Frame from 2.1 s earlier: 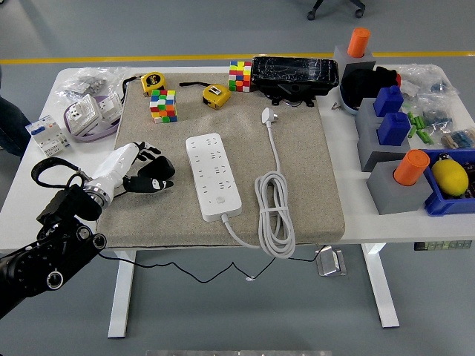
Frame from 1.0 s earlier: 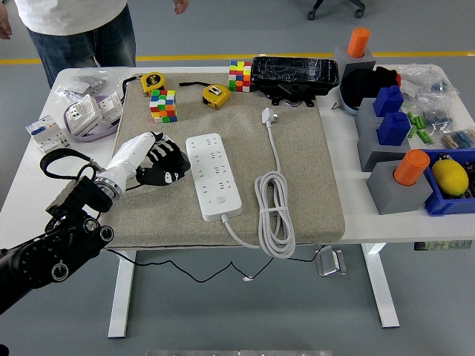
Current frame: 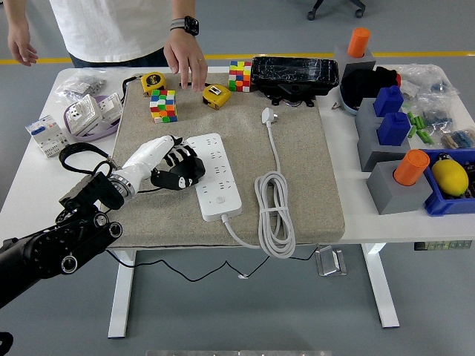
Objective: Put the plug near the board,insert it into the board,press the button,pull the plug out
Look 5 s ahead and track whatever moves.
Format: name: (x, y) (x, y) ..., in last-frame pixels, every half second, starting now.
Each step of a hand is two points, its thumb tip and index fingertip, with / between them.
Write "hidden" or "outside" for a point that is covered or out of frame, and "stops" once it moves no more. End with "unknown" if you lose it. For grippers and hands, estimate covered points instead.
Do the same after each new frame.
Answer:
left robot hand: (196, 181)/(189, 152) (193, 183)/(187, 153) (194, 184)/(187, 155) (203, 173)/(193, 141) (196, 167)/(182, 131) (197, 191)/(181, 160) (205, 195)/(185, 168) (218, 188)/(200, 158) (229, 188)/(215, 157) (236, 186)/(224, 156) (243, 177)/(232, 146)
human hand (no watch) on the left: (36, 52)/(36, 59) (53, 22)/(52, 32) (58, 18)/(57, 27) (56, 17)/(55, 27) (58, 17)/(57, 26) (61, 14)/(59, 24) (61, 13)/(60, 24) (62, 14)/(61, 24) (59, 13)/(58, 24) stops
human hand (with watch) on the right: (175, 72)/(184, 88) (188, 115)/(198, 131) (188, 127)/(200, 141) stops

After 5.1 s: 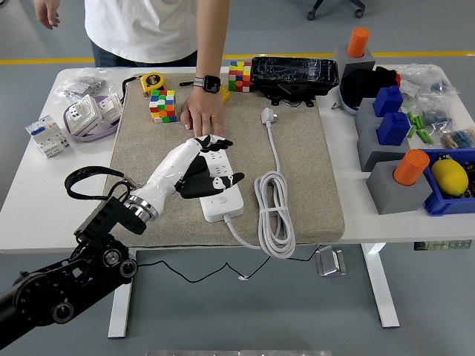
left robot hand: (244, 175)/(233, 143) (246, 213)/(239, 186) (225, 227)/(235, 196) (217, 228)/(226, 200) (217, 225)/(226, 198) (228, 210)/(233, 185) (233, 194)/(221, 188) (232, 191)/(220, 184) (231, 180)/(225, 161) (226, 202)/(229, 169) (220, 219)/(227, 186)
human hand (no watch) on the left: (59, 15)/(57, 26) (61, 14)/(59, 25) (62, 17)/(61, 28) (60, 17)/(59, 28) (60, 16)/(59, 27) (66, 12)/(65, 23) (72, 8)/(72, 17) (59, 4)/(57, 13) (74, 11)/(73, 23) (70, 15)/(69, 27) (70, 16)/(68, 28)
human hand (with watch) on the right: (187, 128)/(199, 141) (187, 128)/(199, 141) (187, 128)/(199, 141) (187, 128)/(199, 141) (187, 128)/(199, 141) (189, 125)/(200, 137) (194, 111)/(204, 124) (186, 115)/(196, 132) (189, 127)/(197, 139) stops

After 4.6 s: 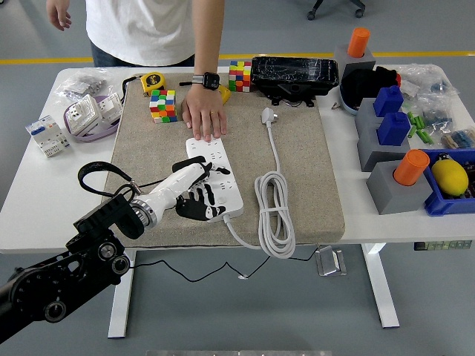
black power adapter plug: (191, 171) (191, 171) (191, 171) (191, 171) (191, 171) (191, 171) (191, 171) (191, 171) (191, 171) (189, 160) (161, 167)
left robot hand: (225, 208)/(230, 172) (219, 222)/(226, 189) (215, 229)/(224, 198) (214, 230)/(223, 200) (222, 217)/(231, 187) (222, 183)/(222, 158) (211, 174)/(207, 149) (205, 179)/(200, 152) (205, 179)/(197, 154) (202, 168)/(194, 142) (174, 173)/(164, 148)
human hand (no watch) on the left: (70, 16)/(68, 27) (70, 17)/(68, 28) (70, 17)/(68, 29) (71, 18)/(69, 29) (71, 19)/(69, 30) (70, 18)/(68, 30) (69, 18)/(68, 30) (70, 19)/(69, 31) (72, 21)/(70, 33) (78, 28)/(76, 39) (74, 7)/(73, 15)
human hand (with watch) on the right: (189, 127)/(197, 139) (189, 127)/(197, 139) (189, 127)/(197, 139) (189, 127)/(197, 139) (189, 127)/(197, 139) (189, 127)/(197, 139) (189, 127)/(197, 139) (189, 127)/(197, 139) (189, 127)/(197, 139) (189, 126)/(198, 140) (178, 96)/(186, 105)

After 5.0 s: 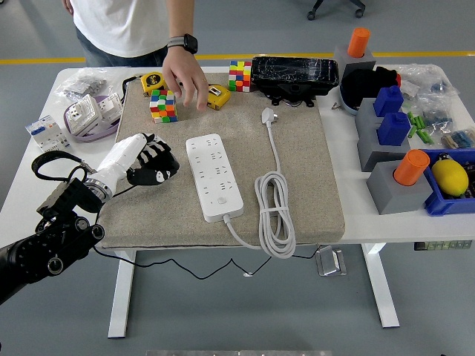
black power adapter plug: (161, 167) (158, 177) stops
left robot hand: (174, 173)/(164, 148) (171, 182)/(162, 157) (175, 148)/(156, 115) (134, 116)/(118, 101) (120, 111)/(107, 97) (122, 111)/(109, 97) (124, 112)/(112, 98) (126, 118)/(114, 105) (124, 116)/(111, 102) (123, 111)/(111, 96) (122, 103)/(109, 91)
human hand (with watch) on the right: (178, 96)/(186, 105) (79, 31)/(88, 30) outside outside outside outside outside outside outside outside outside

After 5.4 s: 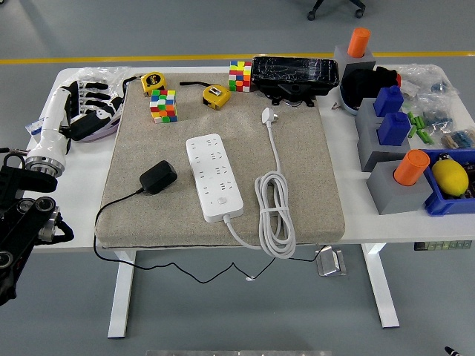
left robot hand: (121, 98)/(108, 86) (122, 94)/(109, 82) (122, 93)/(110, 81) (123, 94)/(112, 83) (125, 94)/(113, 83) (126, 94)/(114, 83) (127, 95)/(115, 84) (133, 103)/(122, 92) (153, 143)/(141, 120) (169, 179)/(154, 146) (174, 188)/(158, 158)

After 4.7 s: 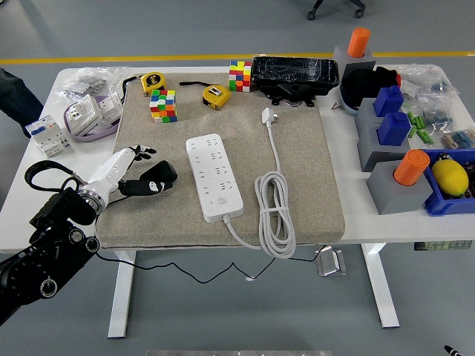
black power adapter plug: (158, 177) (159, 177) (162, 175) (176, 170) (188, 169) (190, 172) (189, 174) (186, 177) stops
left robot hand: (172, 185)/(156, 151) (174, 191)/(159, 162) (176, 185)/(162, 157) (188, 180)/(176, 152) (199, 180)/(189, 152) (201, 183)/(191, 155) (200, 185)/(190, 156) (194, 183)/(195, 153) (206, 159)/(194, 127) (202, 185)/(187, 155) (203, 194)/(186, 167)
human hand (no watch) on the left: outside outside outside outside (217, 113)/(218, 126) (218, 121)/(220, 135) (219, 125)/(221, 141) stops

